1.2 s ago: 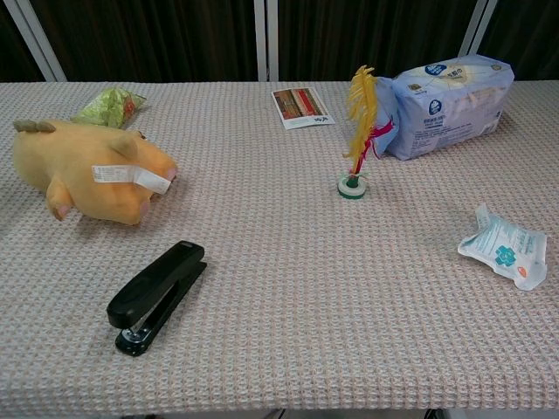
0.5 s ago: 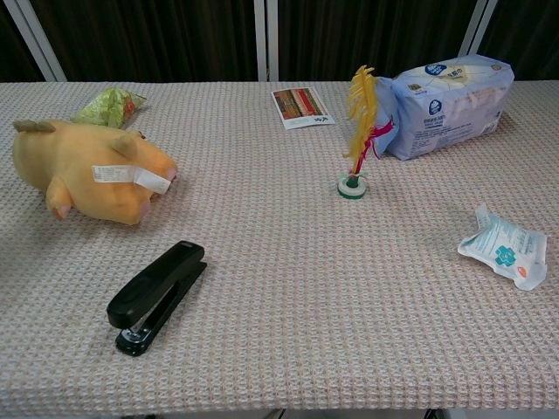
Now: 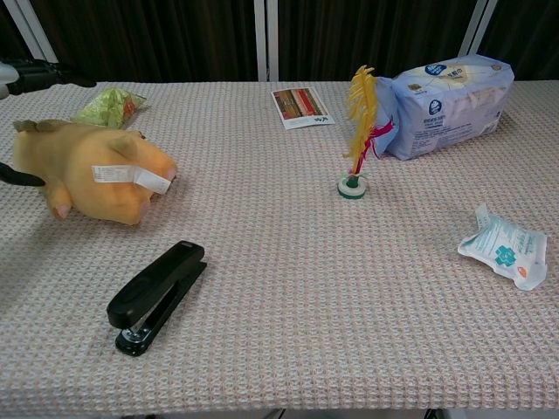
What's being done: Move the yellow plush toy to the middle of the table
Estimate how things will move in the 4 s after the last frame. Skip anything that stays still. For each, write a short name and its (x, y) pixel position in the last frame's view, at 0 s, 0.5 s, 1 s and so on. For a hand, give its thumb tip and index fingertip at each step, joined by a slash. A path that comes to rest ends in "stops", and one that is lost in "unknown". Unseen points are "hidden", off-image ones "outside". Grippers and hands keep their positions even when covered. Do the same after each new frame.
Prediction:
yellow plush toy: (92, 170) (83, 180) (79, 160) (141, 80) (241, 58) (266, 85) (272, 97) (284, 116) (289, 120)
robot hand: (44, 183)/(94, 85) (54, 207)/(125, 129) (62, 183)/(117, 118) (140, 106)/(174, 32) (242, 81)/(271, 15) (267, 107)/(293, 39) (267, 117)/(298, 44) (247, 106)/(288, 28) outside

